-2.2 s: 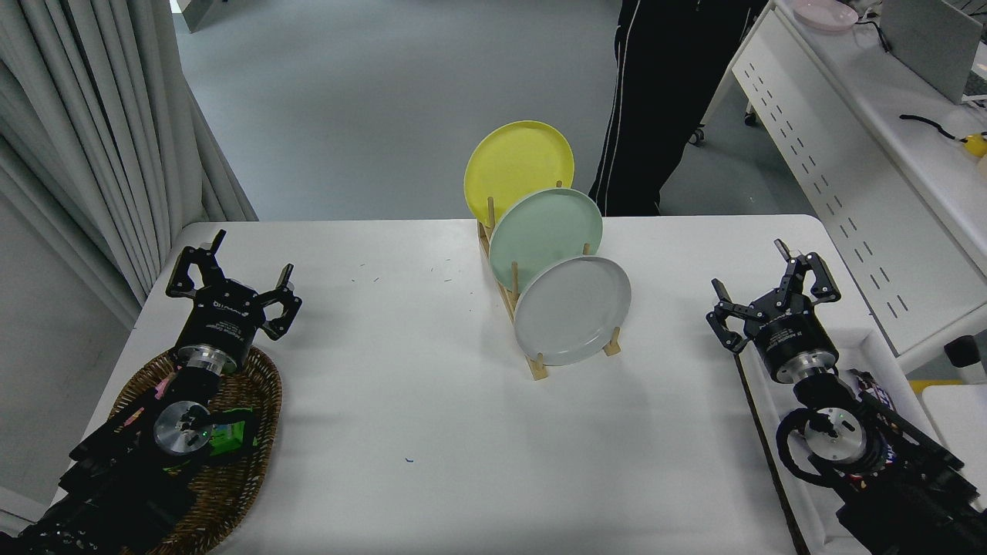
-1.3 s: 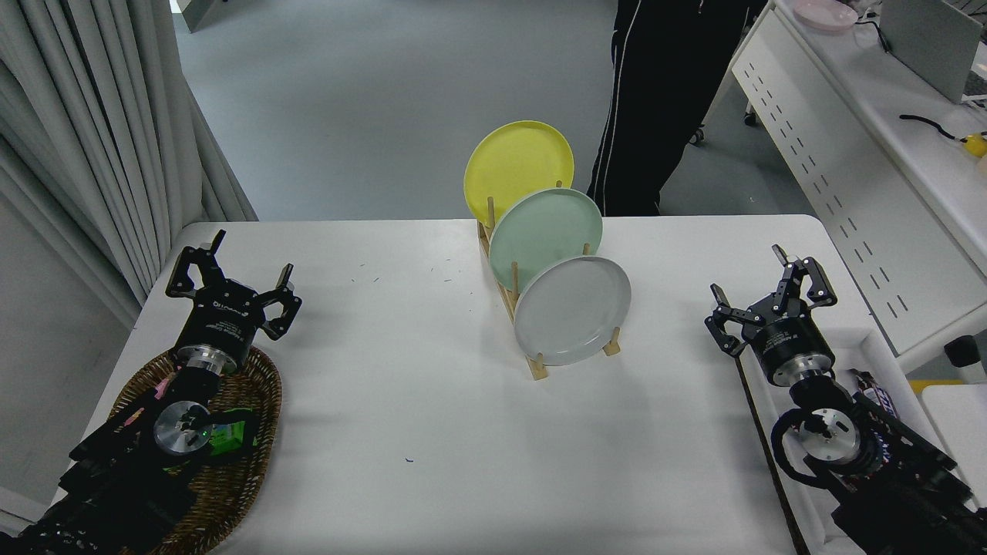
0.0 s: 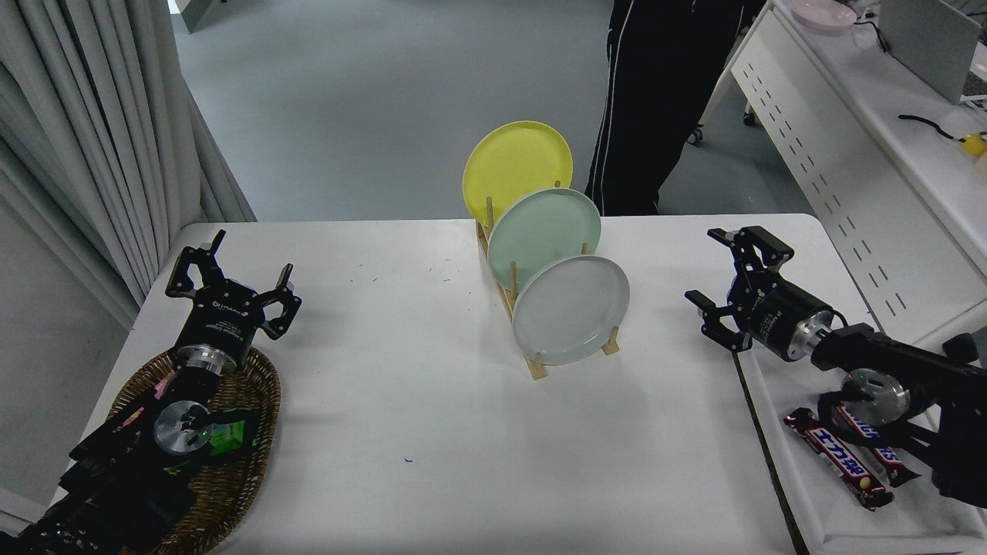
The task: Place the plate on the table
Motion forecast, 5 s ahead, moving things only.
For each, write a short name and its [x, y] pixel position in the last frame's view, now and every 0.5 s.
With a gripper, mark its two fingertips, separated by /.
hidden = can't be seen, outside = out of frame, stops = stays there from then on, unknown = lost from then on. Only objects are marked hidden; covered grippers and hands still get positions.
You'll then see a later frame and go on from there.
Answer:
robot's right gripper: [708, 224]/[689, 282] [661, 213]/[652, 277] [629, 207]/[624, 271] [607, 214]/[600, 278] [602, 220]/[596, 276] [583, 239]/[580, 287] [574, 240]/[573, 275] [575, 242]/[574, 267] [578, 239]/[578, 258] [580, 241]/[579, 254] [582, 241]/[581, 249]

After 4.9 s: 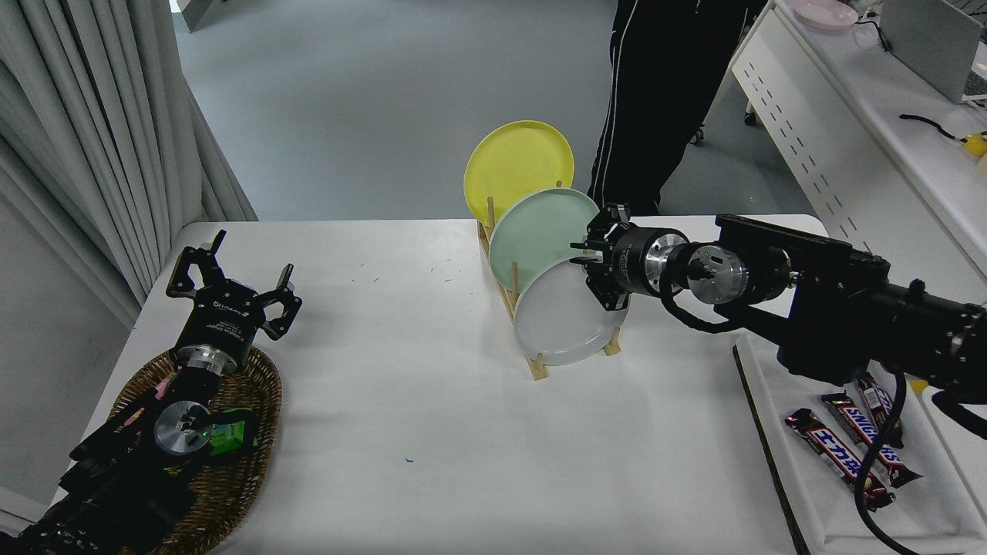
grey plate: [572, 310] [571, 310] [567, 302] [559, 281] [539, 290] [503, 344] [514, 404] [515, 446] [484, 486] [489, 473] [499, 475]
robot's right gripper: [581, 241]/[581, 250] [583, 247]/[583, 247] [582, 250]/[582, 250] [579, 209]/[579, 209] [570, 177]/[570, 177] [536, 270]/[536, 270] [560, 357]/[560, 357] [568, 411]/[568, 411] [540, 453]/[540, 453] [545, 445]/[545, 445] [556, 445]/[556, 445]

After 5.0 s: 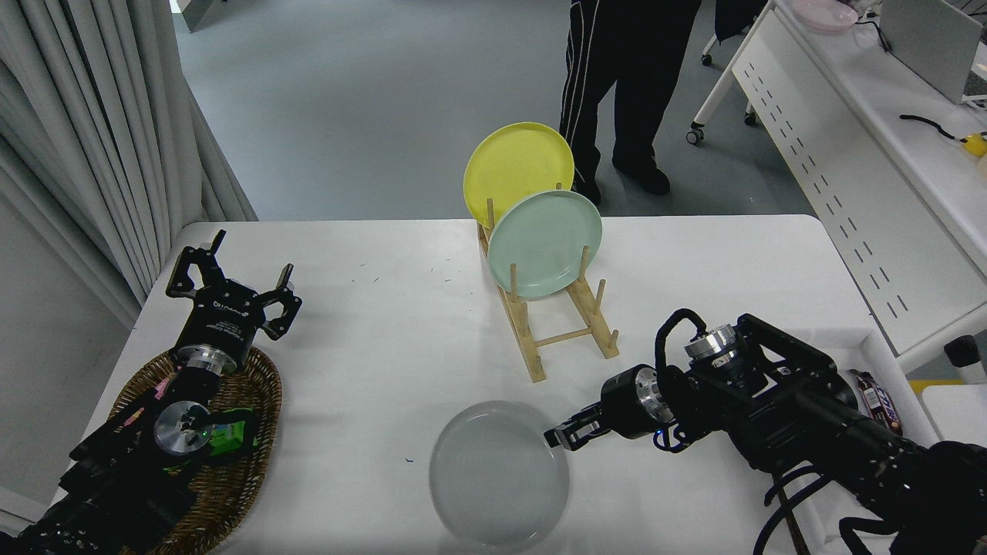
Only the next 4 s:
robot's right gripper: [556, 445]/[556, 445] [560, 453]/[560, 453] [583, 436]/[545, 461] [569, 419]/[531, 446] [525, 332]/[497, 379] [593, 189]/[552, 242] [748, 164]/[693, 210] [803, 206]/[744, 247] [818, 242]/[757, 277]

